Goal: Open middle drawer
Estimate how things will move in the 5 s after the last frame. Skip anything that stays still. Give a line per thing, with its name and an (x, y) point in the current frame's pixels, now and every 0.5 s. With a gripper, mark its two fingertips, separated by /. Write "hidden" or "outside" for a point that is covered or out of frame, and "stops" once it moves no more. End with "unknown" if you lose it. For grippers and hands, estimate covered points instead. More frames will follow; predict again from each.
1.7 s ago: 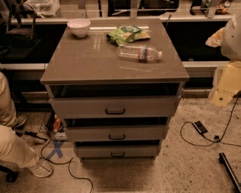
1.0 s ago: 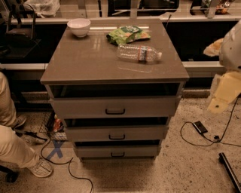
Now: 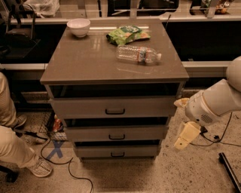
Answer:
robot gripper: (174, 103)/(177, 149) (167, 111)/(168, 155) (159, 119)/(159, 162) (154, 121)/(152, 164) (151, 123)/(148, 164) (149, 124)/(146, 164) (145, 123)/(142, 160) (140, 121)/(139, 158) (136, 120)/(137, 155) (133, 121)/(135, 150) (133, 122)/(134, 143)

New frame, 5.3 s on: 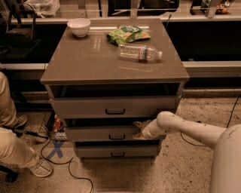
grey drawer with black handle: (117, 129) (117, 130) (117, 131) (117, 131) (117, 131) (117, 131) (117, 130) (117, 130) (117, 131) (117, 132) (117, 134)
robot gripper: (133, 123)/(133, 137) (133, 124)/(133, 133) (133, 126)/(134, 134) (133, 126)/(134, 134) (133, 126)/(134, 134) (135, 124)/(136, 144) (139, 118)/(139, 152) (135, 119)/(137, 153) (134, 122)/(135, 150) (134, 126)/(134, 145) (135, 130)/(135, 142)

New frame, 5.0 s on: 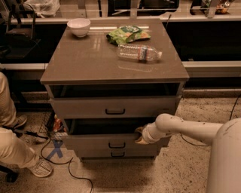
grey drawer with black handle: (117, 134) (117, 135) (117, 135) (117, 135) (117, 135) (117, 135) (117, 136) (117, 138) (117, 139) (117, 141) (116, 142)
robot gripper: (135, 130)/(135, 142) (135, 132)/(136, 143) (135, 132)/(136, 143) (135, 131)/(137, 147) (135, 127)/(140, 159) (135, 127)/(141, 161) (136, 129)/(141, 161) (137, 137)/(140, 155) (139, 139)/(140, 154) (140, 142)/(141, 154) (141, 144)/(141, 157)

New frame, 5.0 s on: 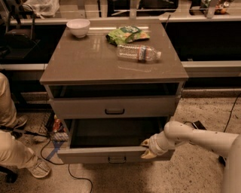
grey drawer with black handle: (116, 142) (117, 142) (117, 142) (117, 142) (117, 142) (117, 143) (117, 146) (117, 149) stops
robot gripper: (141, 144)/(141, 157) (141, 146)/(142, 158) (141, 146)/(142, 158) (143, 143)/(147, 170) (145, 140)/(153, 178) (144, 145)/(148, 173) (144, 153)/(146, 166) (147, 158)/(150, 170) (149, 158)/(151, 170) (149, 158)/(151, 170) (151, 152)/(156, 178)

